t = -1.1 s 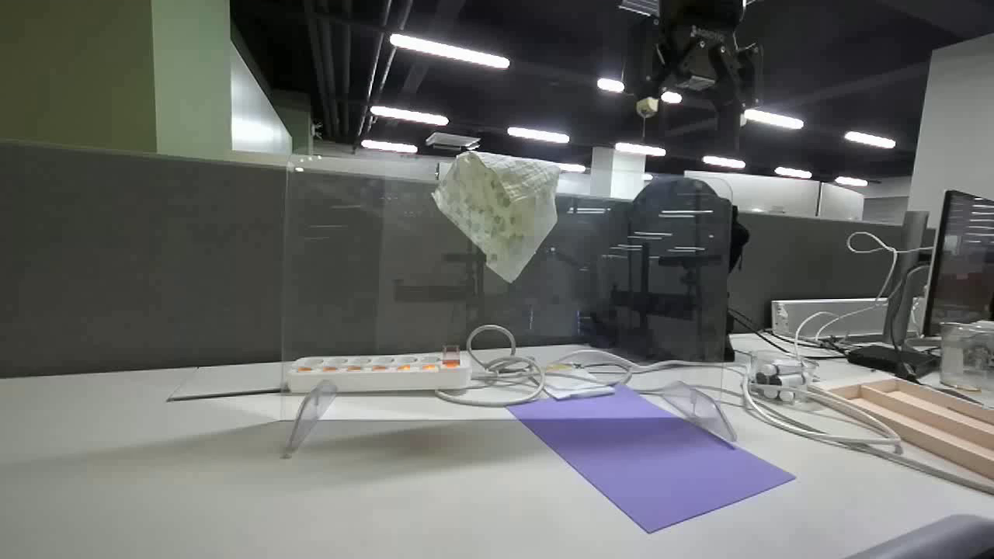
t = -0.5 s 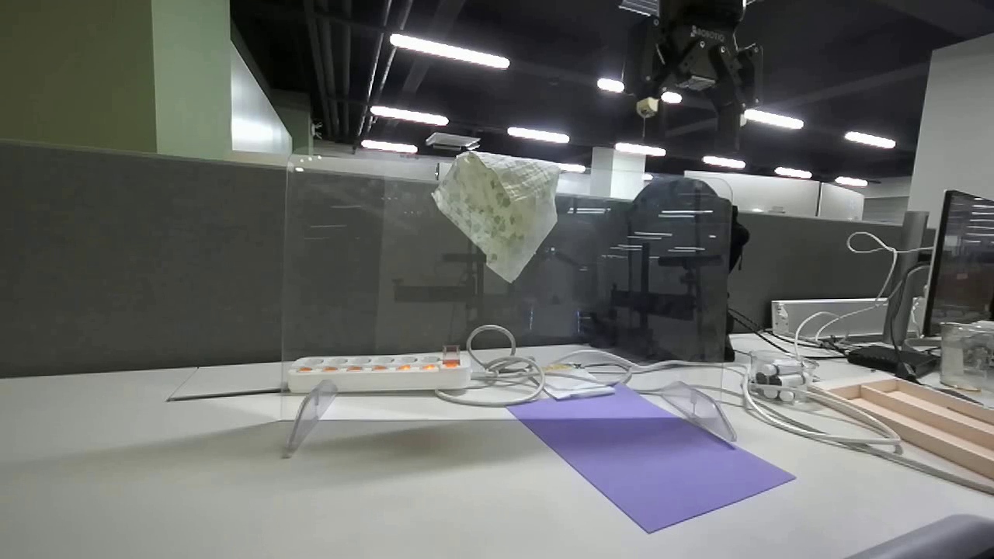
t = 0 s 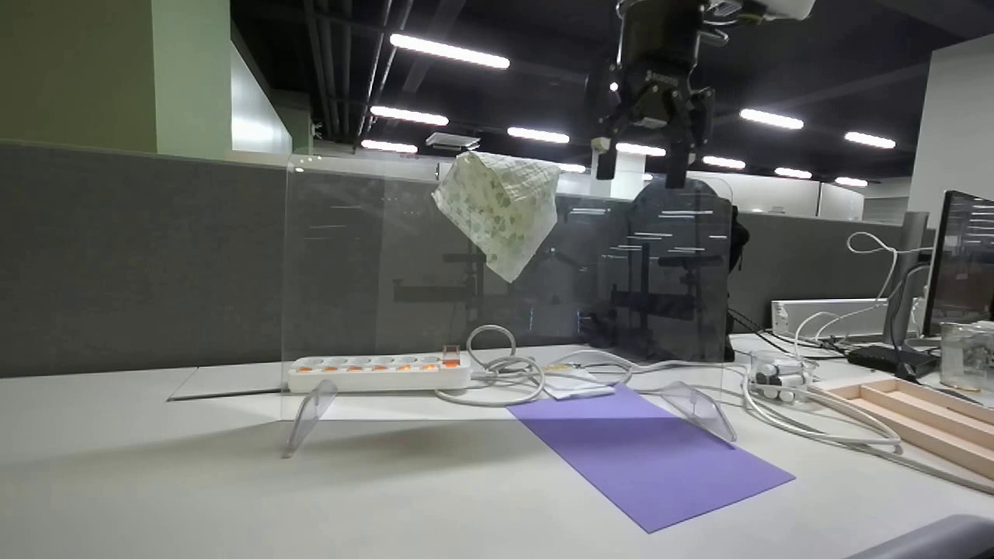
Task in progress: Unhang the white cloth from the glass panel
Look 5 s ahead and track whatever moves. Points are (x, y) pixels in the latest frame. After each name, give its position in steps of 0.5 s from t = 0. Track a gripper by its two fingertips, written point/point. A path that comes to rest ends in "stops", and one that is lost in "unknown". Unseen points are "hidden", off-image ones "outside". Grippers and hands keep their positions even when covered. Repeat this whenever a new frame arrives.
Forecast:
white patterned cloth: (500, 205) (500, 205) (500, 205) (500, 205) (500, 205) (500, 205) (500, 205) (500, 205) (496, 205) (486, 203) (476, 202)
black robot gripper: (604, 177)/(676, 186) (513, 206)/(577, 214) (518, 190)/(582, 196) (531, 172)/(595, 175) (542, 157)/(606, 159) (543, 173)/(609, 176) (523, 187)/(591, 196) (517, 192)/(583, 203) (510, 191)/(566, 201) (496, 185)/(531, 191) (482, 178)/(497, 181)

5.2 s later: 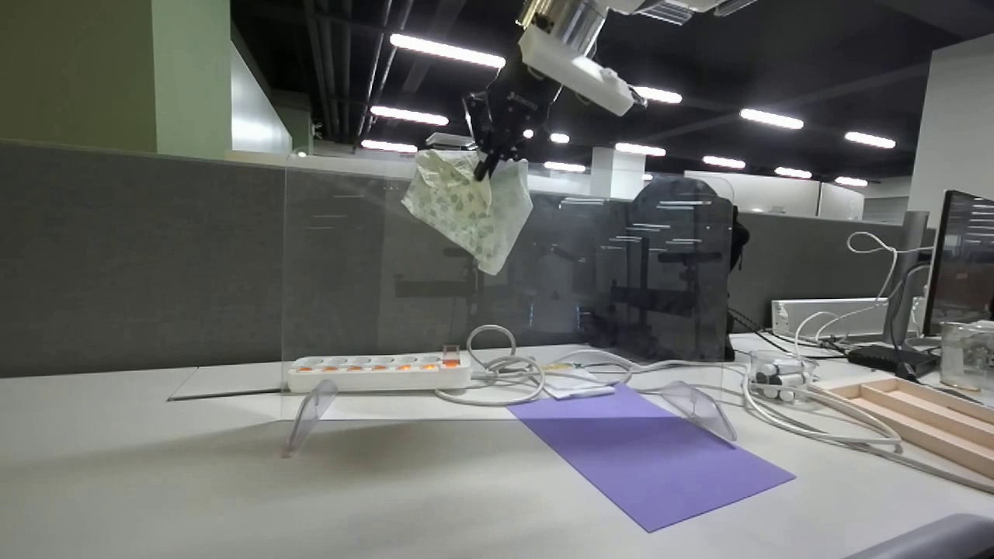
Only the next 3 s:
white patterned cloth: (472, 202) (523, 217) (621, 352) (631, 362) (635, 397) (640, 431) (653, 467)
black robot gripper: (477, 175)/(483, 177) (557, 220)/(563, 221) (630, 264)/(637, 266) (656, 291)/(664, 291) (658, 317)/(669, 316) (660, 343)/(675, 341) (613, 311)/(661, 301)

